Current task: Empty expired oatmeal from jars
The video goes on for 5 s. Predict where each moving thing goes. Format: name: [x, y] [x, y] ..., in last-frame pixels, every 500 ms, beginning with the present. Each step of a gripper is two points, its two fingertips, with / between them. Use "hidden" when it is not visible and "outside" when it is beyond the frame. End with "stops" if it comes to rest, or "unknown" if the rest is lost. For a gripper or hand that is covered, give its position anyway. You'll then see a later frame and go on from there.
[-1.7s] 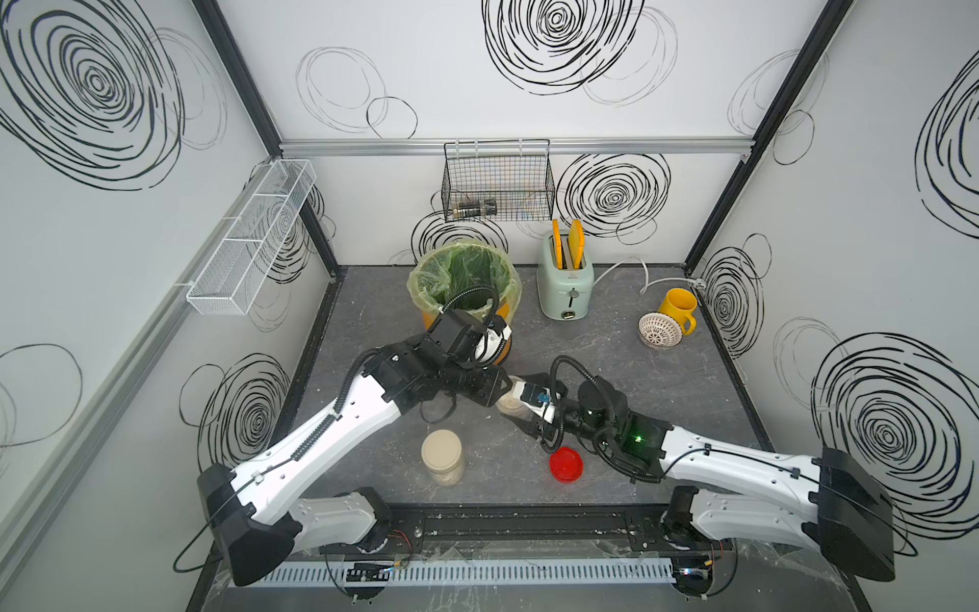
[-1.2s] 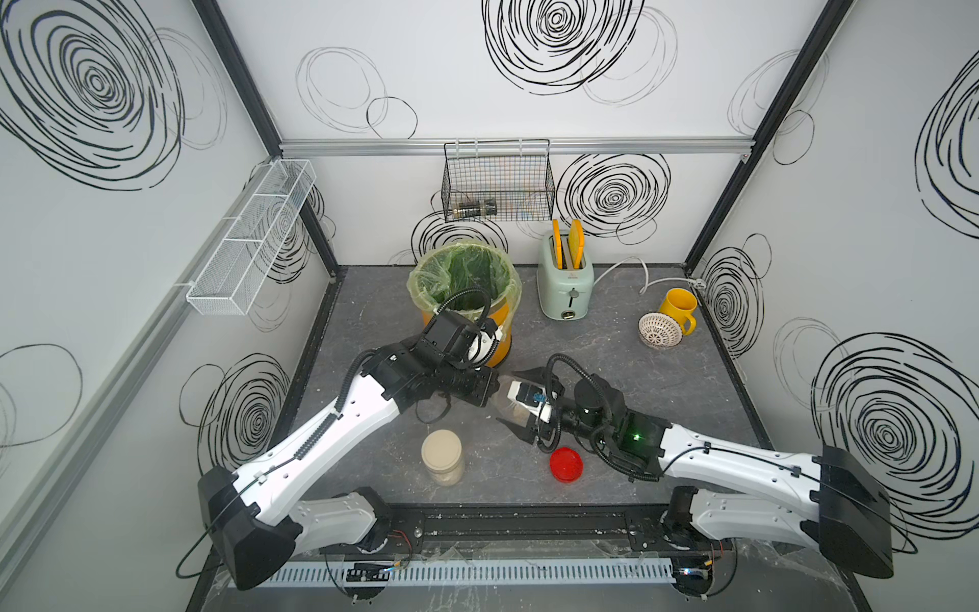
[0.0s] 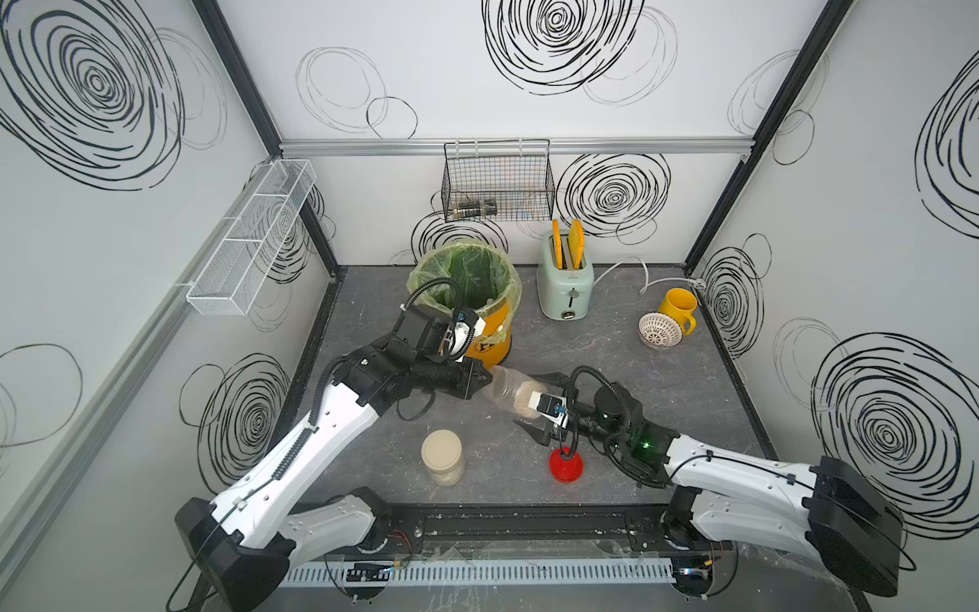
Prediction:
clear open jar: [516, 393] [515, 392] [516, 391] [521, 388] [532, 383] [540, 371] [555, 345] [564, 316] [570, 304] [571, 306] [560, 308]
orange bin with green liner: [465, 308] [465, 308] [465, 308] [465, 308] [465, 308] [468, 309] [489, 321] [516, 338] stops
robot's left gripper: [490, 379]/[491, 379] [489, 378]/[491, 379] [467, 353]/[496, 359] [392, 277]/[425, 269] [404, 247]/[433, 241] [438, 255]/[458, 253] [464, 272]/[483, 272] [461, 261]/[489, 260] [457, 317]/[487, 320] [458, 340]/[487, 346] [460, 347]/[488, 355]
robot's right gripper: [514, 420]/[528, 377] [512, 413]/[523, 377] [514, 410]/[526, 375] [515, 411]/[527, 375] [525, 408]/[539, 370] [531, 393]/[549, 358] [542, 375]/[564, 341] [564, 331]/[590, 300] [583, 320]/[598, 287] [600, 311]/[597, 280] [593, 297]/[582, 271]

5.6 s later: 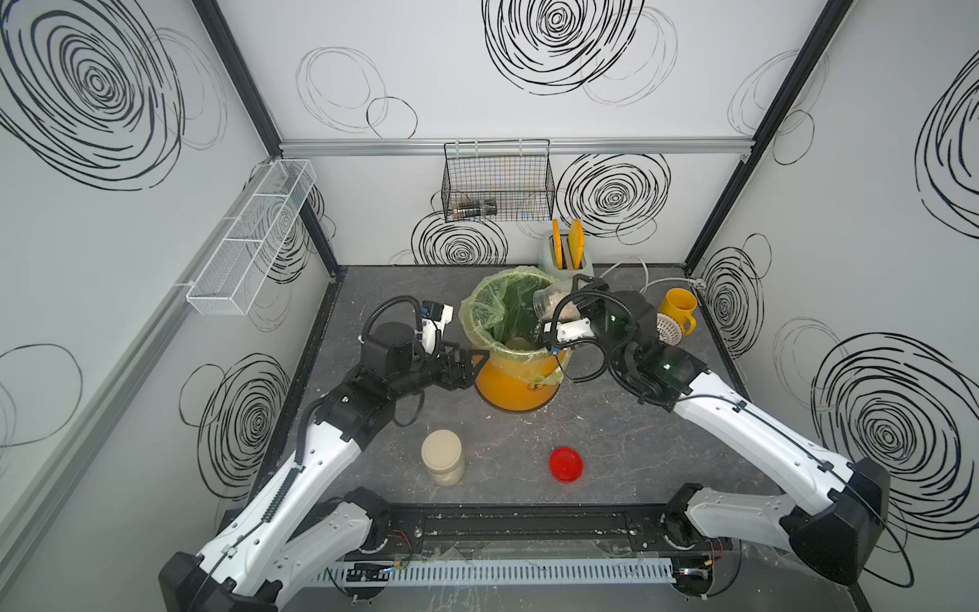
clear open jar: [560, 311] [558, 309] [550, 305] [550, 309] [551, 310] [535, 308] [532, 311] [532, 310] [533, 303] [559, 318] [597, 358]
robot's left gripper: [461, 347]/[489, 355] [463, 346]/[490, 355] [467, 352]/[494, 363] [471, 358]/[498, 371] [477, 363]/[503, 379] [481, 366]/[507, 384] [480, 366]/[506, 384] [480, 366]/[506, 384] [480, 364]/[506, 381] [489, 340]/[515, 365] [533, 305]/[558, 330]
robot's right gripper: [591, 301]/[578, 277] [593, 299]/[578, 276] [592, 282]/[574, 260] [591, 290]/[568, 269] [592, 294]/[567, 274] [568, 294]/[543, 275] [570, 294]/[543, 275] [572, 294]/[547, 274] [556, 301]/[549, 271] [553, 336]/[578, 302] [572, 392]/[595, 358]

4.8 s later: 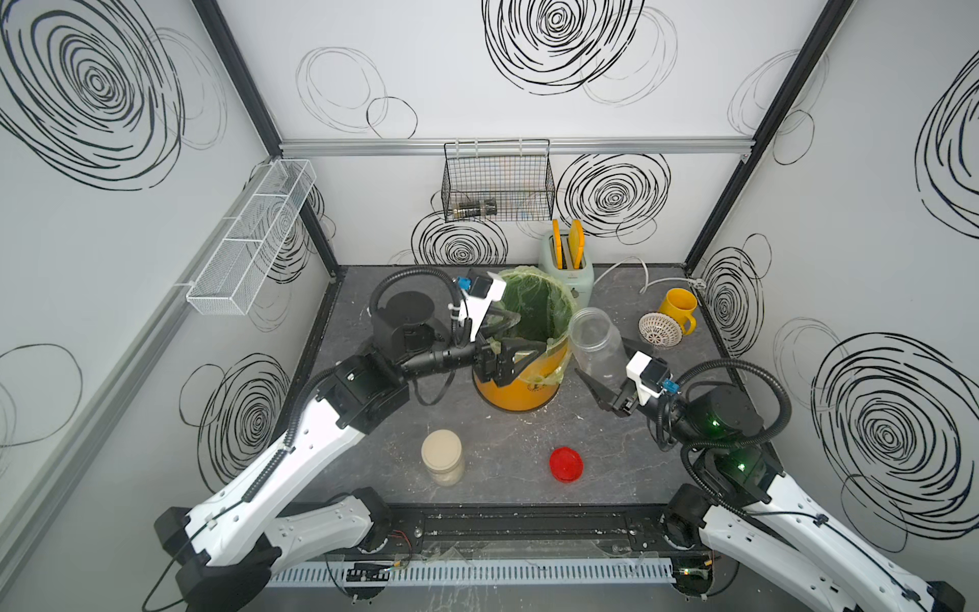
clear open jar: [598, 346] [595, 381] [578, 384] [571, 384] [575, 392] [573, 393] [573, 392] [572, 392] [592, 376] [621, 347] [620, 342]
robot's left gripper: [520, 318]/[545, 348] [553, 342]/[576, 361] [552, 352]/[564, 361] [549, 362]/[551, 364] [554, 369]/[556, 371] [551, 377]/[553, 378] [551, 380]/[553, 382] [543, 362]/[567, 382] [532, 336]/[570, 364] [523, 341]/[559, 365] [499, 340]/[532, 359]
robot's right gripper: [574, 369]/[599, 335] [567, 390]/[591, 356] [555, 395]/[576, 361] [548, 405]/[574, 361] [552, 411]/[577, 367] [549, 410]/[574, 362] [540, 408]/[557, 371] [542, 405]/[560, 370] [569, 380]/[595, 355] [599, 341]/[629, 332] [598, 334]/[626, 326]

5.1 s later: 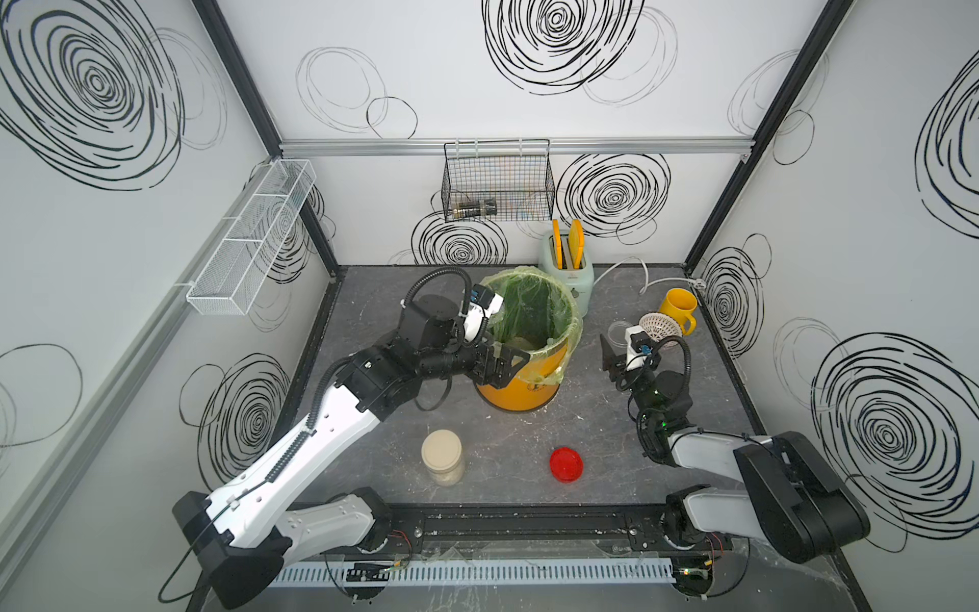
clear open jar: [620, 341] [612, 340] [604, 340] [617, 369] [613, 386] stops
robot's left gripper: [495, 340]/[529, 359] [487, 341]/[519, 359] [484, 344]/[516, 361] [561, 358]/[590, 394] [598, 349]/[621, 375] [598, 362]/[613, 377] [606, 368]/[608, 370] [604, 370]/[605, 372] [602, 366]/[604, 367] [598, 367]/[599, 368] [612, 366]/[614, 368]
robot's right gripper: [602, 335]/[630, 328] [591, 329]/[618, 321] [584, 335]/[610, 324] [592, 364]/[621, 347] [584, 384]/[610, 364] [588, 383]/[615, 364] [584, 386]/[611, 366] [586, 387]/[624, 362] [635, 367]/[675, 353] [683, 295]/[716, 314] [678, 289]/[699, 313]

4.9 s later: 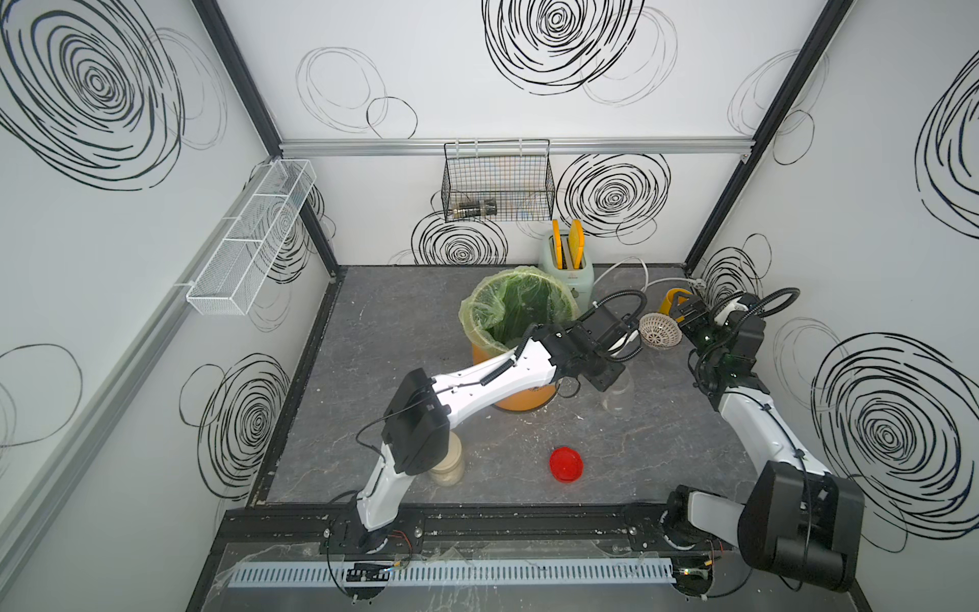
robot's left gripper: [610, 367]/[611, 368] [612, 369]/[614, 371] [610, 368]/[618, 377] [607, 354]/[638, 384] [525, 332]/[563, 359] [452, 372]/[489, 386] [436, 381]/[475, 391] [435, 383]/[475, 391] [436, 407]/[477, 416] [423, 437]/[467, 446] [420, 452]/[461, 460]
robot's right gripper: [677, 293]/[697, 318] [678, 289]/[699, 313] [679, 288]/[700, 312] [680, 287]/[702, 310] [614, 293]/[647, 293] [533, 398]/[563, 373] [529, 382]/[556, 364] [529, 359]/[557, 344] [538, 357]/[570, 337] [551, 368]/[581, 346] [551, 370]/[582, 347]

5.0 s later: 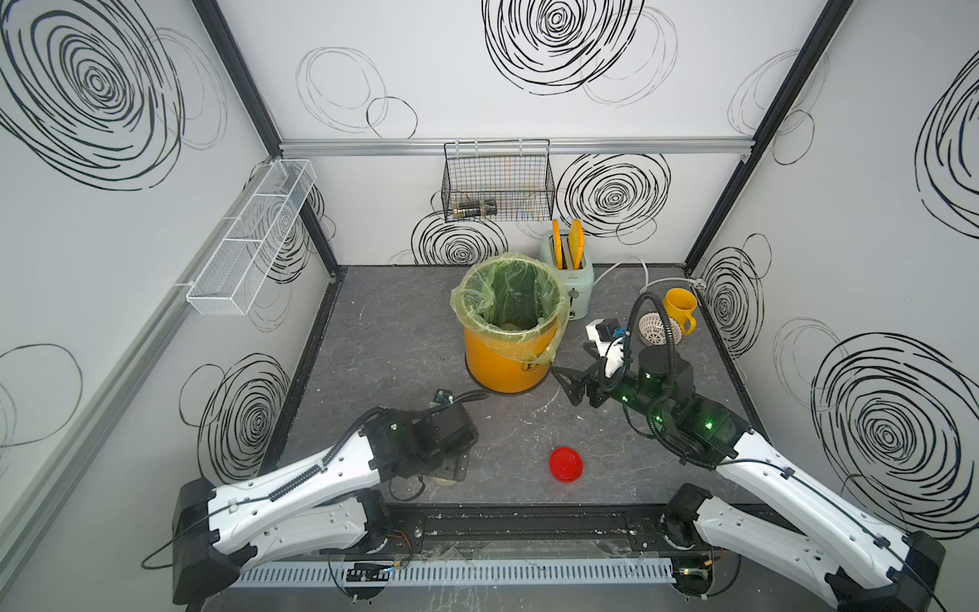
oatmeal jar with beige lid: [444, 456] [451, 453] hidden hidden hidden [491, 444] [491, 444] [491, 442] [490, 440] [516, 422] [534, 406]
robot's left gripper: [420, 452]/[461, 460] [432, 448]/[469, 456] [459, 434]/[494, 444] [459, 436]/[498, 453] [462, 436]/[496, 451] [471, 428]/[508, 449] [422, 398]/[460, 398] [425, 403]/[461, 404] [422, 404]/[459, 404] [436, 394]/[472, 401] [499, 407]/[525, 450]
robot's right gripper: [551, 370]/[582, 347] [552, 371]/[583, 349] [556, 389]/[585, 364] [539, 436]/[560, 395] [535, 433]/[557, 392] [534, 432]/[557, 394] [492, 446]/[517, 410] [471, 456]/[495, 418] [477, 458]/[497, 426] [505, 427]/[528, 403] [538, 399]/[556, 379]

